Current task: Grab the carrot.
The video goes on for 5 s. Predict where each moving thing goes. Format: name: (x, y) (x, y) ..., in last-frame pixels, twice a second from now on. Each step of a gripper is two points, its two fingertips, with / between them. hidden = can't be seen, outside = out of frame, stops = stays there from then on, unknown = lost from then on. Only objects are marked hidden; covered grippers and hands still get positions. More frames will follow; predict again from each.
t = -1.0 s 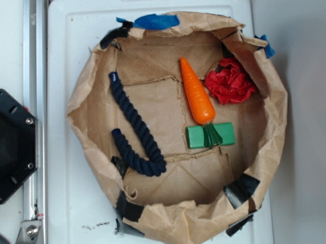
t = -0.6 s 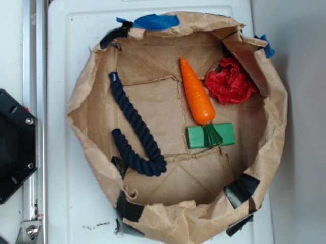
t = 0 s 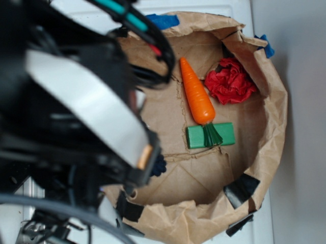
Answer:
orange toy carrot: (200, 103) (200, 103) (200, 103) hidden hidden (173, 109) (175, 108) (176, 108) (176, 108) (161, 105) (127, 98)
green rectangular block: (210, 136) (210, 136) (210, 136) (210, 136) (210, 137) (211, 138) (214, 136) (218, 134) stops
robot's right gripper: (127, 121)/(98, 191) (208, 90)/(163, 142) (207, 94)/(165, 141) (197, 110)/(160, 145) (224, 105)/(188, 136) (208, 105)/(172, 132) (208, 111)/(174, 136) (203, 117)/(180, 134) (201, 117)/(177, 134) (190, 119)/(166, 140) (162, 100)/(151, 137)

